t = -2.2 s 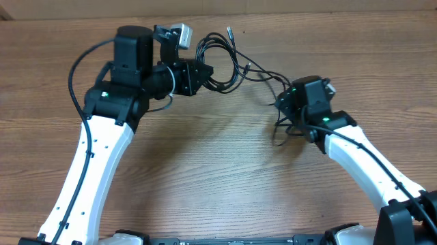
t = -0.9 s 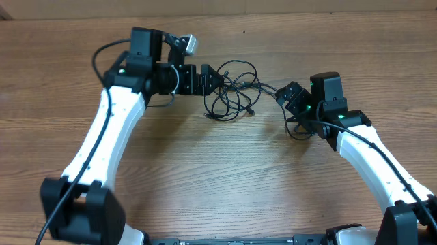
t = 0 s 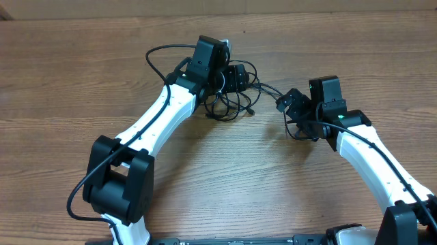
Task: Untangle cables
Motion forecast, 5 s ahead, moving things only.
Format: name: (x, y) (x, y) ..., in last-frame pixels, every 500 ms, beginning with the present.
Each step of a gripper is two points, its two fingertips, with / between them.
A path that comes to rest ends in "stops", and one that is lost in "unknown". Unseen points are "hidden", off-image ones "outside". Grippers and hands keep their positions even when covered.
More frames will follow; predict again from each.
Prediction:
tangled black cables: (234, 94) (234, 94) (236, 87) (242, 82) (242, 86) (241, 84) (235, 81) (228, 78) (214, 76) (238, 80) (254, 86)
robot's left gripper: (226, 80)/(246, 77) (233, 85)/(238, 84) (232, 66)/(232, 66) (242, 59)/(242, 59) (250, 70)/(250, 70) (256, 58)/(256, 58) (259, 42)/(259, 43) (228, 28)/(228, 28) (227, 35)/(227, 35) (244, 39)/(244, 39) (255, 44)/(255, 44)
robot's right gripper: (280, 102)/(302, 123) (280, 102)/(302, 123) (280, 103)/(302, 123) (269, 98)/(290, 117) (245, 85)/(257, 92) (233, 82)/(245, 94) (265, 88)/(283, 110) (289, 100)/(309, 124) (261, 86)/(275, 97) (252, 70)/(271, 74) (278, 60)/(303, 75)

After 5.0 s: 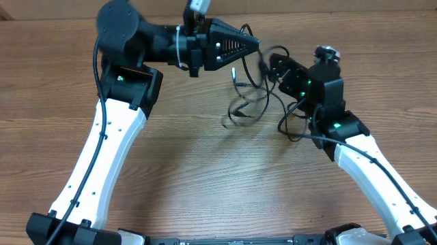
tangled black cables: (254, 86) (270, 105) (271, 118) (268, 117) (271, 118) (274, 118) (276, 113) (278, 107) (278, 103) stops
robot's left gripper: (255, 44)/(255, 44) (216, 28)/(216, 28) (211, 29)/(213, 28) (244, 54)/(258, 54) (273, 74)/(285, 67) (275, 81)/(279, 76) (295, 51)/(295, 51) (283, 72)/(283, 72) (282, 55)/(282, 55) (281, 69)/(281, 69) (277, 79)/(277, 79)
robot's right gripper: (278, 60)/(303, 75) (296, 81)/(321, 100) (278, 100)/(278, 100) (292, 97)/(304, 107) (319, 97)/(333, 114) (322, 103)/(340, 123) (320, 105)/(338, 127) (316, 93)/(332, 109) (317, 92)/(333, 107) (332, 78)/(355, 92) (283, 84)/(305, 88)

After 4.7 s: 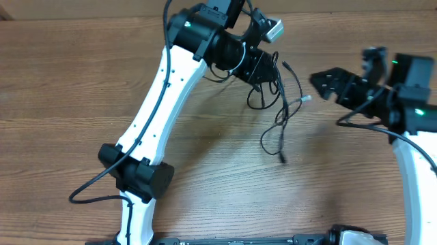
tangled black cables: (277, 102) (280, 105) (278, 112) (276, 119) (278, 124) (287, 124) stops
robot's left gripper: (275, 77)/(275, 77) (278, 79)/(278, 79) (261, 64)/(262, 64) (231, 44)/(232, 45) (238, 48)/(244, 51) (257, 61)/(286, 67) (265, 79)/(296, 72) (287, 85)/(319, 78) (292, 76)/(317, 67) (294, 82)/(307, 78) (296, 79)/(303, 78)
robot's right gripper: (311, 79)/(333, 89) (276, 88)/(297, 90) (301, 100)/(327, 112) (287, 100)/(312, 110) (289, 106)/(316, 117) (333, 110)/(364, 128) (352, 110)/(376, 135) (343, 108)/(366, 134) (350, 110)/(373, 137) stops

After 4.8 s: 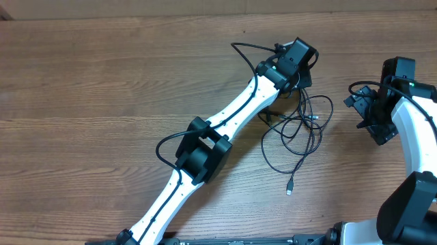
tangled black cables: (291, 122) (288, 123) (284, 123) (280, 118) (283, 121) (286, 124) (286, 125) (277, 120) (270, 112) (280, 124) (280, 124)
robot's left gripper: (293, 80)/(306, 77) (300, 77)/(300, 77) (282, 68)/(282, 68) (285, 56)/(285, 56) (263, 32)/(263, 32) (194, 12)/(194, 12) (188, 15)/(188, 15) (203, 40)/(223, 35) (217, 67)/(243, 62) (230, 74)/(259, 71) (253, 91)/(273, 86)
robot's right gripper: (351, 108)/(373, 135) (350, 108)/(372, 135) (316, 100)/(339, 121) (292, 104)/(315, 125) (300, 113)/(326, 134) (323, 125)/(348, 148) (316, 143)/(316, 143) (297, 117)/(297, 117) (284, 98)/(286, 100) (308, 104)/(334, 121) (322, 106)/(350, 125)

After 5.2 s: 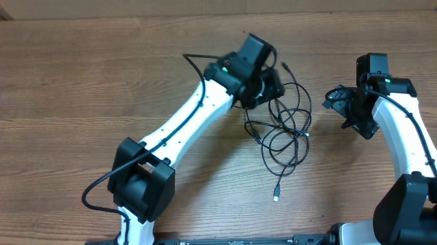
robot's left gripper: (267, 97)/(284, 89) (283, 116)/(295, 104) (295, 120)/(304, 106) (291, 127)/(300, 114) (292, 130)/(299, 118) (287, 133)/(294, 122) (286, 129)/(291, 122) (287, 131)/(292, 125) (285, 130)/(290, 125) (292, 129)/(292, 128) (284, 122)/(284, 122)
robot's right gripper: (330, 107)/(358, 129) (347, 109)/(372, 134) (347, 109)/(372, 134) (346, 109)/(371, 134) (346, 109)/(371, 134) (346, 109)/(371, 134) (346, 109)/(371, 134) (346, 109)/(371, 134) (346, 109)/(371, 134) (346, 109)/(371, 134) (334, 106)/(357, 131)

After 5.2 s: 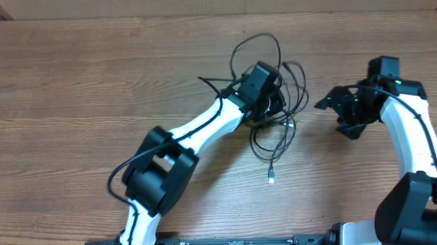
tangled black cables: (276, 109) (269, 106) (262, 109) (258, 112) (255, 115) stops
robot's left gripper: (281, 106)/(281, 106) (275, 101)/(275, 101) (253, 108)/(253, 108) (241, 109)/(256, 105) (233, 108)/(259, 103) (235, 107)/(255, 103) (236, 107)/(254, 103) (237, 104)/(256, 100) (243, 94)/(262, 88) (245, 94)/(259, 82) (249, 113)/(258, 95)
robot's right gripper: (318, 108)/(337, 128) (285, 113)/(305, 132) (283, 122)/(307, 143) (279, 105)/(300, 125) (271, 102)/(288, 115) (278, 115)/(289, 124) (280, 115)/(284, 118) (277, 114)/(286, 120) (273, 110)/(292, 124) stops

